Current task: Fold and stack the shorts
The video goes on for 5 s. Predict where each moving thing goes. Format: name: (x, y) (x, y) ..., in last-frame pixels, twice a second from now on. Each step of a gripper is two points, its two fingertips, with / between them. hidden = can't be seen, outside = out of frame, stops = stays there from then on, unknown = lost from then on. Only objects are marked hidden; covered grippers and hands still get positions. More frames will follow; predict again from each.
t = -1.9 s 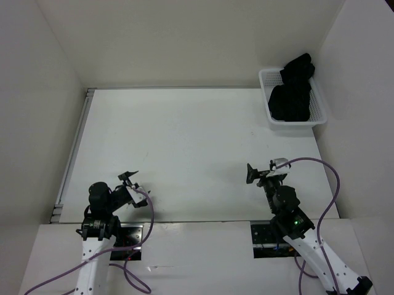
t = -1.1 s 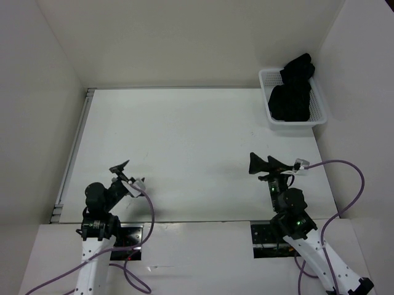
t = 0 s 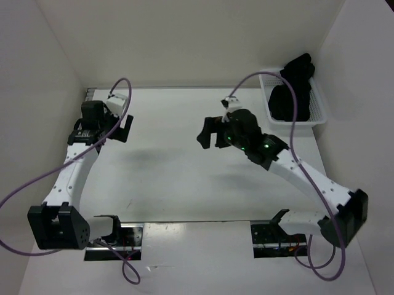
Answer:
black shorts: (293, 92) (293, 92) (293, 92) (293, 92) (290, 78) (235, 82) (203, 150) (199, 160) (200, 160) (201, 158) (211, 155)
robot's left gripper: (107, 124)/(128, 132) (119, 109)/(137, 114) (126, 113)/(143, 118) (127, 113)/(144, 118) (126, 112)/(143, 118) (115, 101)/(134, 107) (104, 107)/(125, 113) (136, 152)/(151, 162) (155, 167)/(166, 175) (159, 165)/(169, 175) (179, 164)/(188, 178)
robot's right gripper: (199, 138)/(219, 134) (250, 78)/(272, 80) (278, 100)/(292, 109) (280, 105)/(281, 105) (287, 62)/(287, 62) outside (215, 93)/(231, 98) (196, 137)/(213, 135) (189, 153)/(202, 149) (197, 128)/(197, 128) (215, 115)/(215, 115)

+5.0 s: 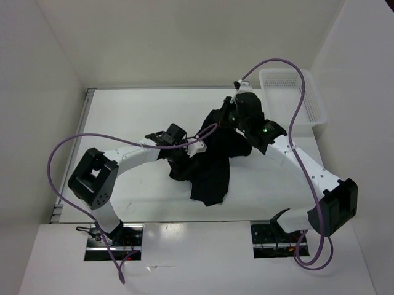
black shorts: (212, 155) (213, 151) (194, 78) (183, 136) (191, 148) (193, 150) (191, 148) (184, 117) (182, 90) (186, 132) (188, 152)
robot's left gripper: (181, 164)/(189, 179) (185, 162)/(185, 162) (145, 69)/(145, 69) (151, 155)/(155, 166) (142, 150)/(153, 162) (155, 148)/(165, 155) (153, 155)/(160, 159) (142, 115)/(142, 115) (111, 72)/(111, 72) (128, 156)/(128, 156) (131, 163)/(131, 163)
robot's right gripper: (215, 115)/(215, 115) (233, 109)/(233, 109) (232, 58)/(232, 58) (223, 131)/(223, 131) (232, 152)/(232, 152) (234, 160)/(235, 161) (235, 160)/(236, 160) (231, 126)/(231, 126) (235, 77)/(235, 77) (228, 160)/(228, 160) (231, 169)/(231, 169)

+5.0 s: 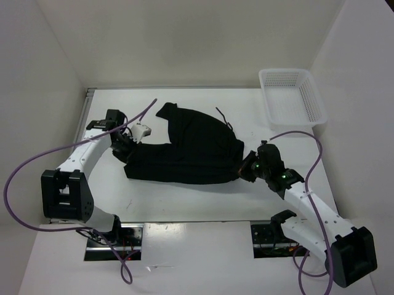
black shorts: (188, 152) (188, 148) (185, 118) (170, 115) (155, 82) (169, 119) (175, 151) (176, 159) (176, 164) stops
robot's left gripper: (131, 163)/(131, 163) (133, 176)/(133, 176) (106, 80)/(106, 80) (98, 87)/(98, 87) (73, 42)/(73, 42) (115, 116)/(115, 116) (125, 171)/(125, 171) (129, 183)/(129, 183) (128, 185)/(128, 185) (116, 167)/(126, 180) (127, 163)/(138, 171)
robot's right gripper: (231, 170)/(231, 170) (228, 183)/(228, 183) (234, 105)/(234, 105) (218, 88)/(218, 88) (200, 39)/(200, 39) (217, 128)/(217, 128) (224, 166)/(224, 166) (222, 189)/(222, 189) (224, 190)/(224, 190) (224, 187)/(235, 194) (222, 179)/(234, 185)

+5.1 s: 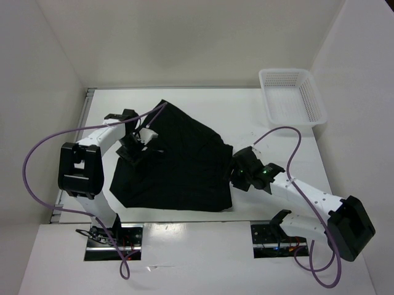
black shorts: (176, 165) (176, 165) (175, 165) (175, 165) (175, 165) (175, 165) (175, 165) (175, 165) (175, 165) (174, 162) (178, 144)
robot's left gripper: (128, 163)/(139, 171) (140, 173)/(140, 173) (116, 166)/(116, 166) (100, 152)/(115, 159) (130, 90)/(146, 96) (158, 94)/(172, 100) (158, 101)/(171, 106) (170, 105)/(170, 105) (167, 104)/(167, 104) (163, 103)/(163, 103) (144, 77)/(144, 77)
robot's right gripper: (222, 178)/(233, 185) (221, 190)/(232, 195) (225, 194)/(225, 194) (223, 184)/(235, 191) (226, 151)/(239, 159) (231, 144)/(244, 151) (227, 140)/(239, 147) (223, 142)/(233, 148) (216, 140)/(228, 146) (221, 136)/(221, 136) (229, 111)/(229, 111)

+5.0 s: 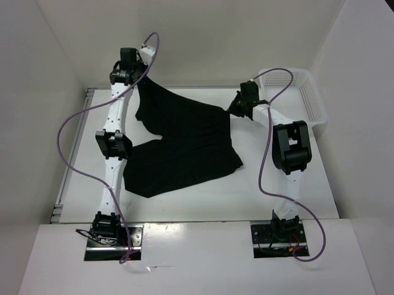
black shorts: (179, 143) (180, 152) (180, 162) (182, 169) (179, 174) (177, 176) (175, 177) (174, 177) (174, 177) (175, 174) (178, 158)
robot's left gripper: (143, 75)/(143, 75) (140, 96)/(140, 96) (131, 131)/(131, 131) (124, 149)/(124, 149) (124, 172)/(124, 172) (120, 176)/(123, 179) (116, 149)/(132, 161) (128, 152)/(138, 159) (133, 153)/(138, 157) (136, 152)/(136, 152) (133, 136)/(133, 136)
robot's right gripper: (229, 111)/(229, 111) (232, 121)/(232, 121) (234, 131)/(234, 131) (240, 142)/(240, 142) (231, 166)/(232, 166) (230, 185)/(237, 191) (230, 188)/(245, 202) (224, 176)/(242, 185) (220, 169)/(238, 175) (229, 173)/(229, 173) (235, 149)/(242, 153)

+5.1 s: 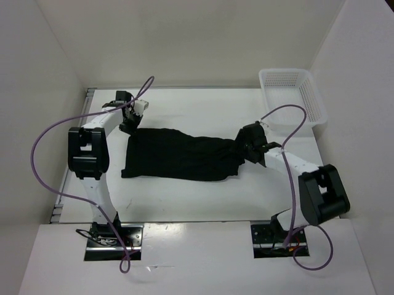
black shorts: (179, 155) (178, 155) (181, 155) (187, 154) (193, 153) (190, 154) (187, 155) stops
robot's left gripper: (134, 135)/(134, 135) (130, 134)/(138, 137) (130, 138)/(140, 141) (134, 141)/(145, 144) (161, 146)/(168, 148) (164, 145)/(165, 145) (162, 142)/(167, 144) (144, 131)/(155, 134) (155, 128)/(164, 131) (158, 142)/(166, 145) (159, 150)/(159, 150)
robot's right gripper: (232, 149)/(246, 156) (229, 146)/(246, 154) (233, 154)/(239, 157) (253, 142)/(253, 142) (227, 125)/(227, 125) (181, 136)/(181, 136) (161, 150)/(174, 148) (172, 143)/(177, 142) (174, 158)/(174, 158) (163, 160)/(163, 160) (172, 158)/(172, 158)

